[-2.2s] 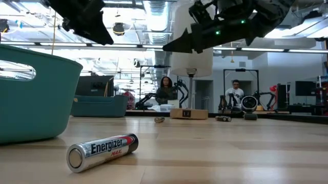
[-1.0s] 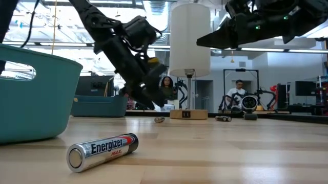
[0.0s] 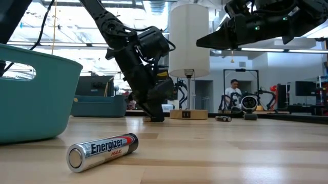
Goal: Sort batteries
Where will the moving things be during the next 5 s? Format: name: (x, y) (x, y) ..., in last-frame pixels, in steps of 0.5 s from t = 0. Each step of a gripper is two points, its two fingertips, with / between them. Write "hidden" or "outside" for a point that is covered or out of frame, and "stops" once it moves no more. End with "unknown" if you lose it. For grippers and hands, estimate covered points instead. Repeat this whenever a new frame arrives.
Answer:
copper and black battery: (151, 120) (151, 100) (139, 69) hidden hidden hidden hidden hidden hidden hidden hidden
silver Energizer battery: (225, 119) (225, 119) (225, 119) (225, 119) (225, 119) (225, 119) (225, 119) (225, 119) (225, 119) (231, 119) (236, 119)
robot's left gripper: (152, 127)/(154, 127) (157, 105)/(158, 106) (152, 62)/(153, 62) (128, 62)/(129, 62) (117, 67)/(122, 68) (128, 56)/(134, 57) (127, 55)/(132, 54) (124, 60)/(129, 59) stops
robot's right gripper: (196, 43)/(196, 45) (196, 43)/(196, 45) (196, 43)/(196, 45) (196, 42)/(196, 44) (197, 40)/(196, 42) (200, 55)/(199, 56) (213, 84)/(213, 84) (223, 96)/(229, 96) (220, 112)/(227, 110) (222, 118)/(229, 116) (223, 119)/(230, 118)

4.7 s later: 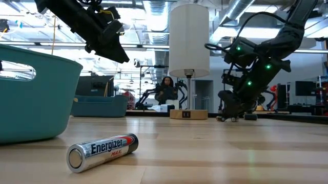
silver Energizer battery: (234, 119) (238, 119) (238, 119) (237, 119) (240, 120) (241, 120) (239, 120) (225, 120) (210, 119) (204, 118) (201, 118)
copper and black battery: (221, 119) (215, 119) (208, 119) (207, 119) (211, 119) stops
robot's right gripper: (224, 120)/(230, 118) (223, 119)/(230, 118) (230, 107)/(239, 108) (234, 114)/(247, 116) (230, 124)/(243, 124) (231, 122)/(243, 123) (238, 123)/(242, 123) (224, 109)/(224, 109) (219, 91)/(219, 91) (199, 107)/(201, 104) (199, 123)/(200, 119)

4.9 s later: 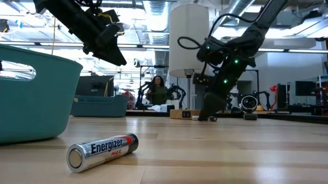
silver Energizer battery: (201, 118) (199, 118) (197, 118) (193, 118) (177, 101) (144, 61) hidden hidden hidden hidden hidden
robot's left gripper: (121, 63)/(126, 62) (121, 63)/(125, 63) (121, 63)/(125, 63) (121, 63)/(125, 63) (121, 63)/(125, 63) (126, 54)/(131, 53) (115, 28)/(118, 24) (110, 26)/(113, 22) (105, 21)/(107, 16) (105, 24)/(107, 18) (131, 42)/(129, 35)
robot's right gripper: (200, 123)/(201, 118) (199, 123)/(200, 120) (199, 123)/(200, 122) (195, 121)/(195, 121) (188, 117)/(188, 117) (153, 70)/(153, 71) (86, 42)/(87, 43) (9, 36)/(21, 44) (47, 36)/(59, 43) (154, 46)/(157, 49) (198, 64)/(201, 66)

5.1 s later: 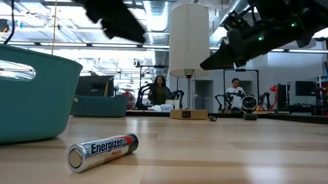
silver Energizer battery: (102, 152) (102, 152) (102, 152) (102, 152) (102, 152) (102, 152) (102, 152) (102, 152) (102, 152) (89, 150) (89, 148)
robot's left gripper: (142, 42)/(141, 35) (148, 55)/(151, 38) (122, 62)/(129, 33) (109, 100)/(115, 88) (107, 115)/(110, 103) (112, 113)/(115, 98) (117, 110)/(116, 96) (121, 109)/(123, 88) (121, 116)/(102, 113) (119, 154)/(95, 163) (110, 152)/(92, 163)
robot's right gripper: (200, 66)/(203, 68) (201, 68)/(203, 69) (202, 69)/(204, 69) (204, 66)/(205, 68) (204, 67)/(206, 68) (204, 67)/(206, 69) (205, 68)/(206, 70) stops

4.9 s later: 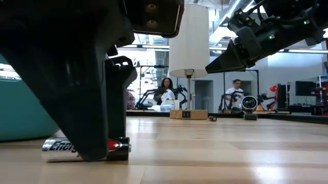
silver Energizer battery: (86, 149) (98, 141) (101, 139) hidden hidden hidden hidden hidden hidden hidden hidden
robot's left gripper: (111, 153)/(89, 164) (109, 153)/(100, 161) (115, 152)/(114, 154) (165, 102)/(166, 102) (129, 22)/(129, 19) (3, 34)/(0, 33) (11, 65)/(4, 70) (92, 19)/(97, 14) (102, 2)/outside (99, 5)/outside (99, 5)/outside
robot's right gripper: (206, 70)/(207, 72) (206, 70)/(207, 72) (206, 70)/(207, 72) (206, 70)/(207, 72) (206, 71)/(208, 73) (206, 71)/(208, 73) (205, 72)/(208, 74) (206, 94)/(215, 96) (201, 116)/(213, 116) (203, 117)/(215, 117) (208, 122)/(220, 121)

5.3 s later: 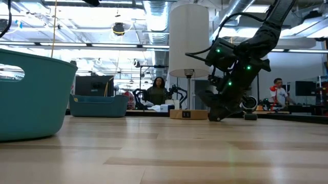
copper and black battery: (215, 119) (216, 118) (215, 116) (181, 79) (143, 71) (112, 69) hidden hidden hidden hidden hidden
robot's left gripper: (99, 5)/outside (99, 5)/outside (99, 5)/outside (102, 0)/outside outside outside outside outside outside (91, 31)/(97, 33) (81, 55)/(84, 58)
robot's right gripper: (211, 123)/(219, 122) (214, 124)/(216, 124) (212, 118)/(213, 118) (180, 76)/(181, 77) (129, 62)/(130, 62) (105, 70)/(106, 70) (114, 82)/(116, 82) (106, 77)/(116, 77) (105, 53)/(114, 54) (161, 43)/(167, 46) (157, 38)/(161, 41)

